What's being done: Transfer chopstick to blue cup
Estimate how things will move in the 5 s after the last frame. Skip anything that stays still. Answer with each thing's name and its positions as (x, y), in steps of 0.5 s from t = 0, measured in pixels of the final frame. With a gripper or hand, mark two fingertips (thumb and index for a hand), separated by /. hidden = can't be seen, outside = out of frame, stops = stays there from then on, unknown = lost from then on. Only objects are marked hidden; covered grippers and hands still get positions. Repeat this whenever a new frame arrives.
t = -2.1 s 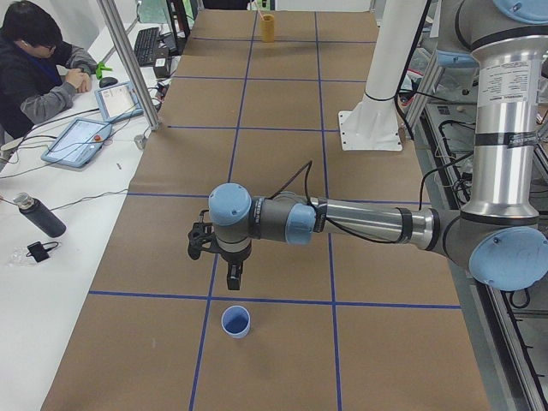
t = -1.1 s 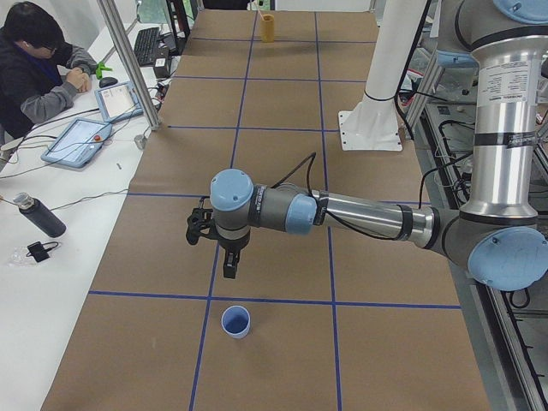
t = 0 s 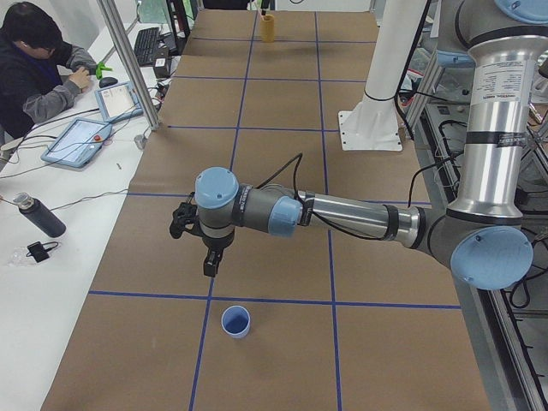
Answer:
blue cup: (235, 322) hidden hidden (235, 322) (235, 322) (235, 322) (235, 322) (233, 310) (228, 240) (221, 159) (241, 120)
left gripper: (209, 276)/(211, 269) (216, 321)/(219, 313) (223, 364)/(226, 355) (216, 366)/(219, 357) (216, 363)/(219, 354) (218, 358)/(222, 349) (222, 352)/(225, 344) (218, 339)/(221, 331) (210, 258)/(215, 252) (201, 166)/(209, 162) (231, 121)/(237, 119)
right gripper: (263, 15)/(265, 14) (263, 19)/(265, 18) (264, 23)/(266, 21) stops

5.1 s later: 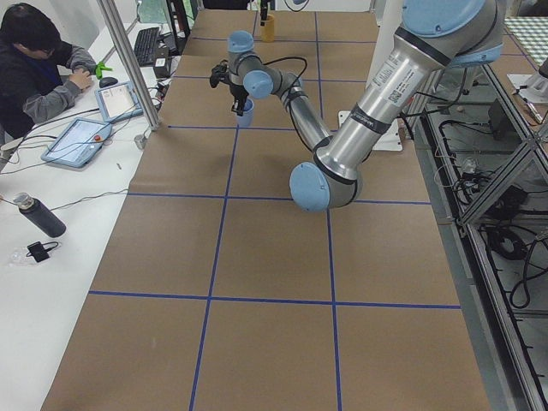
blue cup: (245, 114) (260, 116) (274, 118) stops
pink chopstick: (263, 19) (263, 19) (263, 19) (263, 19) (263, 18) (263, 17) (264, 12) (265, 8) stops
left gripper: (237, 114)/(242, 112) (254, 115)/(259, 114) (270, 117)/(275, 116) (262, 114)/(266, 113) (232, 131)/(238, 130) (192, 178)/(200, 176) (174, 221)/(184, 220) (157, 265)/(168, 263) (155, 272)/(167, 271) stops
right gripper: (262, 27)/(265, 25) (262, 27)/(264, 26) (261, 28)/(264, 26) (261, 27)/(264, 25) (261, 21)/(263, 20) (260, 14)/(263, 13) outside outside outside outside outside
hand on the left: (84, 71)/(90, 74) (85, 73)/(92, 77) (87, 76)/(94, 79) (80, 76)/(86, 82) (74, 75)/(81, 83) outside outside (31, 118)/(38, 121) (36, 110)/(43, 112) (41, 103)/(48, 104) outside
hand on the right: (79, 69)/(75, 74) (75, 73)/(72, 79) (71, 76)/(69, 85) outside outside outside outside (47, 93)/(56, 96) outside outside outside

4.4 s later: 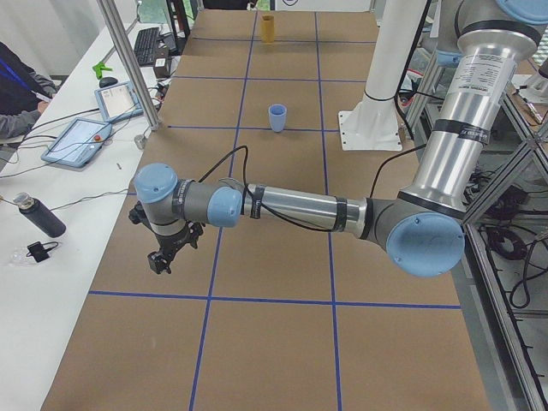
pink chopstick: (265, 3) (265, 3) (265, 3) (264, 5) (256, 16) (255, 33) (260, 52) (270, 72) (274, 87) (273, 98) (273, 103)
left gripper: (156, 273)/(168, 271) (156, 273)/(168, 271) (156, 272)/(168, 271) (161, 279)/(172, 277) (177, 292)/(186, 290) (188, 298)/(196, 295) (192, 297)/(199, 294) stops
right gripper: outside outside outside outside (243, 4)/(247, 3) (243, 14)/(247, 14) (246, 32)/(250, 31) (257, 52)/(261, 50) (263, 65)/(267, 64) (264, 75)/(269, 73) (256, 70)/(260, 68)

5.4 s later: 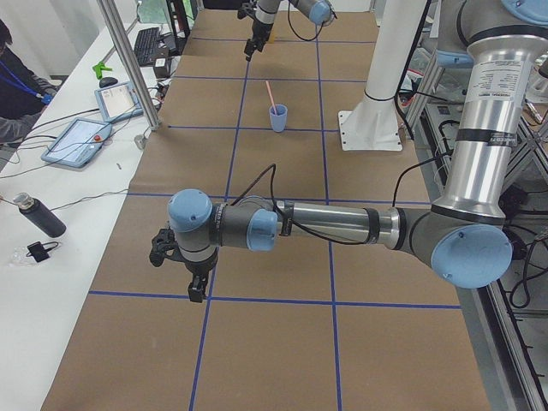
left gripper: (195, 301)/(202, 297) (215, 315)/(222, 310) (221, 308)/(228, 304) (223, 299)/(231, 296) (225, 294)/(232, 291) (228, 296)/(235, 292) (230, 297)/(238, 294) stops
right gripper: (247, 61)/(250, 59) (226, 34)/(230, 33) outside outside outside outside outside outside outside outside outside

